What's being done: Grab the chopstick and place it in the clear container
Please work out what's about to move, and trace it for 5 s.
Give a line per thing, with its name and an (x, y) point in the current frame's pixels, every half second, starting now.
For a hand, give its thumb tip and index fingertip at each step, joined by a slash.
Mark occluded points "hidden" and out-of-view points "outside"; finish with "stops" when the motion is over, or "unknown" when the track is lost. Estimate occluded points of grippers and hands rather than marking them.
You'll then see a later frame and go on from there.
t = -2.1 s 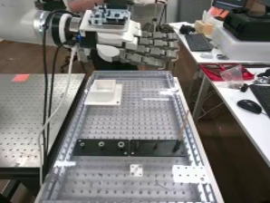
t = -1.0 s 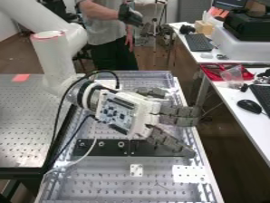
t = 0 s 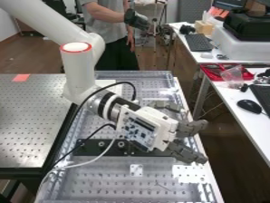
five-fingered robot hand: (183, 109)/(207, 122) (182, 108)/(202, 118) (182, 106)/(198, 114) (182, 107)/(196, 114) (183, 108)/(194, 114) (183, 112)/(187, 112) (183, 110)/(189, 111) (184, 110)/(194, 112) (183, 111)/(196, 114) (182, 111)/(196, 114) (181, 111)/(192, 114)

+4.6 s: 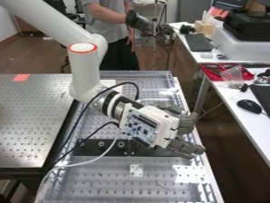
wooden chopstick: (183, 128) (182, 128) (181, 128) (181, 127) (183, 122) (185, 111) (182, 99) (174, 87) (161, 74) (153, 69) (151, 73)
five-fingered robot hand: (182, 111)/(196, 114) (181, 111)/(192, 114) (181, 112)/(187, 114) (182, 112)/(187, 113) (187, 108)/(192, 110) (190, 97)/(198, 99) (189, 85)/(198, 86) (181, 71)/(190, 72) (167, 58)/(173, 58) (161, 55)/(167, 54) (160, 61)/(166, 60)
human hand, in black glove on the left: (147, 20)/(151, 27) (148, 21)/(152, 27) (149, 22)/(152, 27) (150, 22)/(153, 26) (151, 19)/(154, 23) (151, 14)/(154, 18) (148, 8)/(150, 13) (144, 4)/(147, 8) (141, 3)/(144, 8) (140, 6)/(143, 11) (141, 8)/(143, 14)

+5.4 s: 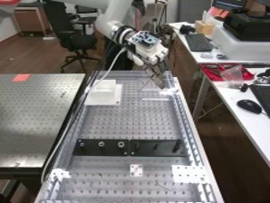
wooden chopstick: (151, 80) (152, 82) (153, 82) (154, 82) (154, 82) (156, 86) (161, 92) stops
five-fingered robot hand: (160, 68)/(165, 67) (162, 70)/(167, 70) (163, 70)/(168, 70) (164, 70)/(169, 70) (164, 70)/(169, 71) (163, 68)/(171, 73) (163, 63)/(176, 74) (164, 56)/(179, 68) (163, 46)/(182, 53) (163, 36)/(185, 38) (164, 30)/(189, 31)

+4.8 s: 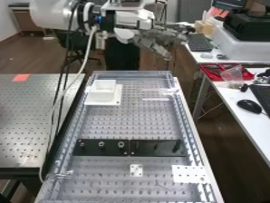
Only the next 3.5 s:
five-fingered robot hand: (162, 30)/(187, 29) (166, 30)/(191, 33) (171, 30)/(195, 38) (176, 32)/(202, 40) (183, 34)/(210, 40) (185, 34)/(212, 39) (185, 31)/(212, 36) (184, 25)/(212, 27)

